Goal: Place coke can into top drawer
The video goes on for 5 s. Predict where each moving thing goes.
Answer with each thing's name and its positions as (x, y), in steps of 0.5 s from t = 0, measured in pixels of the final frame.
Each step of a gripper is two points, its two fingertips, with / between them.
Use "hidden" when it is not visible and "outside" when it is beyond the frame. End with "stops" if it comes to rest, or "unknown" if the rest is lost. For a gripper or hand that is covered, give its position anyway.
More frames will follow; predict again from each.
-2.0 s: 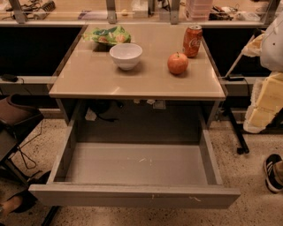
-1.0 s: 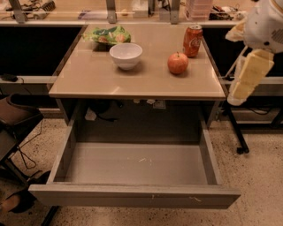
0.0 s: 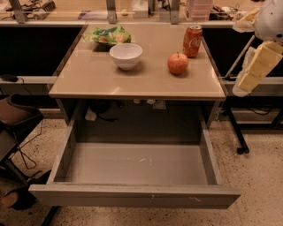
robot gripper: (239, 93)/(234, 27) (224, 82)/(222, 27) (210, 72)/(210, 27) (200, 63)/(204, 26) (199, 61)/(207, 23) (198, 56)/(213, 20) (199, 47)/(225, 18) (193, 47)/(220, 17) (187, 46)/(215, 17) (179, 45)/(205, 21) (173, 49)/(197, 26)

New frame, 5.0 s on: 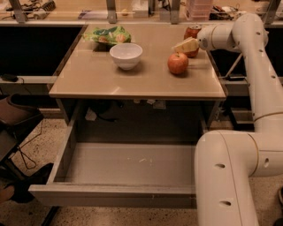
red coke can: (192, 41) (190, 41) (187, 41) (189, 41) (201, 36) (222, 30) (260, 20) (259, 23) (258, 33) (257, 47) (256, 61)
robot gripper: (173, 49)/(197, 26) (174, 47)/(193, 29) (176, 45)/(188, 32) (181, 42)/(189, 33) (193, 38)/(201, 28) (214, 31)/(222, 21) (252, 20)/(261, 11) (252, 24)/(261, 15) (251, 34)/(260, 24) (250, 48)/(259, 36) (249, 62)/(258, 49)

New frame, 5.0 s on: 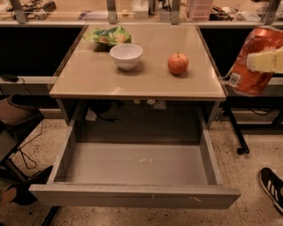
red coke can: (256, 61) (238, 65) (221, 70) (202, 87) (181, 128) (173, 144) (163, 149) (155, 147) (151, 148) (149, 150) (147, 152)
robot gripper: (249, 62)/(258, 49) (228, 69)/(241, 53) (208, 76)/(224, 57) (188, 95)/(205, 73) (168, 136)/(184, 112) (162, 151)/(176, 128) (152, 156)/(165, 133) (144, 154)/(156, 133) (141, 154)/(152, 135) (140, 156)/(151, 138) (138, 157)/(149, 141)

